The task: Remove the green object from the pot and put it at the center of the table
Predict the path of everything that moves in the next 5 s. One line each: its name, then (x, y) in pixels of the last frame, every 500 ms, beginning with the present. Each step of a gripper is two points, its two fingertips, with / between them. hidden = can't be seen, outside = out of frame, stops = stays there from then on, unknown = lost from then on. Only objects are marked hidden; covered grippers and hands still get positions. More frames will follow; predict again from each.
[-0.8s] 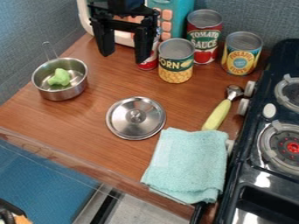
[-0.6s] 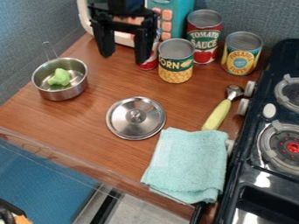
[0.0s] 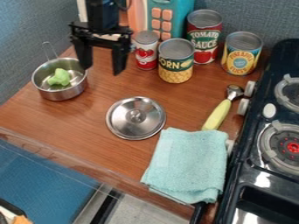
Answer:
green toy broccoli: (59, 78) (59, 78) (59, 78) (59, 78) (60, 77) (61, 77) (61, 77) (66, 69) (98, 56) (129, 62) (127, 72)
black robot gripper: (85, 69)/(117, 75) (58, 73)/(89, 78) (43, 76)/(74, 80) (40, 78)/(71, 82) (40, 79)/(70, 83) (43, 82)/(72, 84) (45, 84)/(73, 85) (52, 78)/(78, 79) (83, 65)/(109, 68) (114, 70)/(139, 75) (112, 79)/(137, 84)

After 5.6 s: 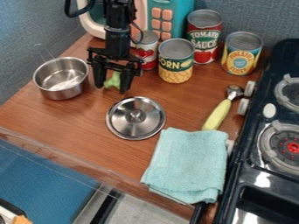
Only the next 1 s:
green toy broccoli: (114, 81) (115, 83) (121, 84)
black robot gripper: (99, 88)/(123, 93) (98, 90)/(126, 97) (108, 77)/(137, 84)

